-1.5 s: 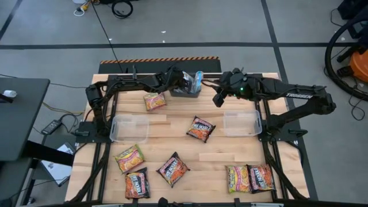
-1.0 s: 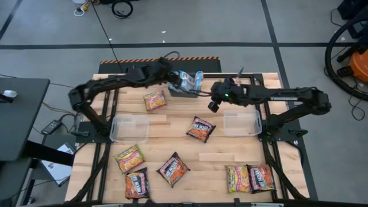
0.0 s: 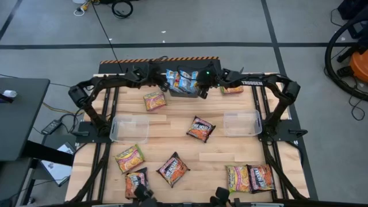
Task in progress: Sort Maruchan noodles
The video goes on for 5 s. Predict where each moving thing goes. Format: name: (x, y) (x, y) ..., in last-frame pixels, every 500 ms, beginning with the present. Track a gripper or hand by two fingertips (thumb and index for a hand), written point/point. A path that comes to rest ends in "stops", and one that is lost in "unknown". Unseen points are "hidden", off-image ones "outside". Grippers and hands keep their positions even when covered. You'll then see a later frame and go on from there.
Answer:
hand on the right: outside outside (229, 206)/(232, 201) outside (235, 206)/(237, 200) (225, 201)/(228, 194) (228, 202)/(231, 195) (241, 206)/(245, 201) outside outside outside
robot's left gripper: (163, 78)/(167, 81) (175, 75)/(178, 78) (180, 76)/(183, 79) (179, 75)/(182, 78) (160, 83)/(164, 86) (156, 94)/(160, 97) (153, 93)/(158, 96) (150, 89)/(154, 93) (152, 87)/(155, 92) (153, 81)/(156, 86) (153, 78)/(157, 83)
robot's right gripper: (197, 86)/(198, 82) (195, 83)/(196, 79) (199, 78)/(201, 74) (200, 78)/(202, 74) (205, 83)/(206, 79) (198, 85)/(199, 81) (199, 85)/(200, 81) (212, 80)/(216, 76) (222, 92)/(227, 87) (225, 92)/(229, 88) (228, 90)/(228, 90)

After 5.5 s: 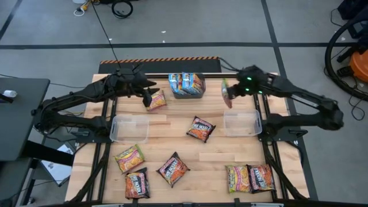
yellow and pink Maruchan packet: (227, 93) (229, 109) (227, 116) (226, 119) (226, 119) stops
yellow and pink Maruchan packet: (155, 101) (155, 101) (155, 101) (155, 101) (155, 101) (155, 101) (155, 101) (155, 101) (158, 102) (162, 100) (169, 97)
robot's left gripper: (157, 84)/(160, 89) (164, 93)/(166, 98) (165, 103)/(167, 108) (166, 101)/(169, 106) (154, 99)/(158, 103) (137, 95)/(141, 99) (136, 96)/(141, 98) (139, 100)/(145, 98) (148, 105)/(153, 103) (154, 105)/(154, 104) (163, 98)/(163, 98)
robot's right gripper: (228, 91)/(228, 91) (233, 107)/(233, 107) (227, 114)/(227, 114) (227, 117)/(228, 116) (240, 120)/(242, 117) (238, 120)/(241, 118) (227, 117)/(230, 116) (228, 112)/(231, 110) (230, 111)/(233, 110) (227, 110)/(229, 107) (211, 105)/(213, 101)

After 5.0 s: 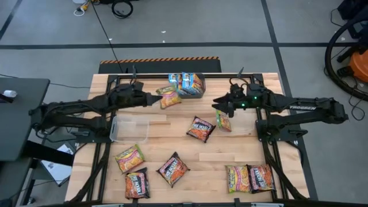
yellow and pink Maruchan packet: (169, 97) (178, 102) (187, 105) (192, 107) (195, 108) (222, 110) (231, 116) (230, 118) (232, 120) (235, 121) (235, 122)
robot's left gripper: (163, 98)/(163, 98) (167, 105)/(167, 105) (177, 110)/(177, 110) (180, 110)/(180, 111) (174, 107)/(174, 112) (149, 96)/(152, 100) (153, 99)/(157, 104) (165, 115)/(168, 121) (145, 145)/(148, 150) (133, 157)/(136, 163) (125, 164)/(127, 172)
robot's right gripper: (211, 105)/(213, 101) (209, 103)/(204, 98) (202, 104)/(199, 100) (201, 100)/(200, 99) (203, 101)/(202, 101) (225, 104)/(225, 103) (237, 113)/(238, 113) (228, 115)/(230, 115) (226, 116)/(230, 115) (224, 117)/(229, 113) (221, 115)/(223, 106)

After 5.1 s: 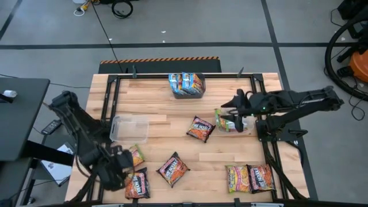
yellow and pink Maruchan packet: (129, 159) hidden (129, 159) hidden hidden hidden hidden hidden (119, 162) stops
robot's left gripper: (126, 167)/(127, 175) (136, 156)/(138, 163) (142, 155)/(148, 158) (134, 162)/(140, 164) (142, 157)/(148, 159) (136, 160)/(142, 162) (134, 153)/(135, 160) (134, 157)/(134, 164) (132, 159)/(131, 162) (131, 161)/(131, 161) (128, 161)/(126, 164)
robot's right gripper: (220, 117)/(221, 107) (217, 123)/(218, 113) stops

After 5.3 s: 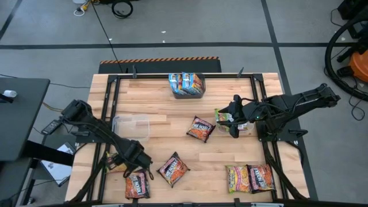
yellow and pink Maruchan packet: (118, 162) (118, 162) (118, 162) (126, 160) (135, 160) (145, 160) (154, 160) (153, 160) stops
robot's left gripper: (124, 156)/(118, 160) (131, 159)/(125, 160) (129, 159)/(127, 159) (133, 157)/(133, 157) (149, 154)/(149, 154) (152, 157)/(150, 161) (142, 161)/(145, 166) (141, 158)/(145, 160) (135, 154)/(139, 156) (139, 156)/(142, 158) (139, 156)/(143, 158)
robot's right gripper: (217, 122)/(218, 112) (217, 121)/(219, 111) (217, 121)/(219, 111) (217, 121)/(218, 111) (212, 126)/(213, 116) (207, 135)/(207, 124) (211, 136)/(211, 125) (214, 136)/(214, 126) (214, 135)/(214, 125) (213, 132)/(214, 122) (212, 130)/(214, 121)

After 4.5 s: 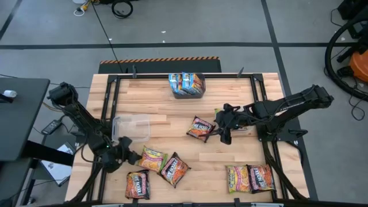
yellow and pink Maruchan packet: (152, 159) (151, 160) (151, 160) (157, 149) (163, 135) (165, 116) (170, 112) (174, 112) (193, 108) (227, 109) (247, 120)
robot's left gripper: (139, 156)/(142, 158) (139, 156)/(143, 158) (141, 156)/(141, 156) (144, 154)/(144, 154) (156, 133)/(156, 133) (153, 117)/(153, 117) (161, 114)/(161, 114) (164, 104)/(164, 104) (144, 86)/(147, 94) (125, 78)/(131, 84) (141, 93)/(145, 99)
robot's right gripper: (213, 132)/(214, 122) (212, 130)/(214, 121) (213, 130)/(214, 120) (202, 129)/(203, 119) (188, 140)/(187, 128) (183, 126)/(174, 116) (183, 115)/(176, 107) (181, 112)/(178, 108) (186, 109)/(185, 106) (242, 103)/(246, 101) (244, 116)/(250, 116)

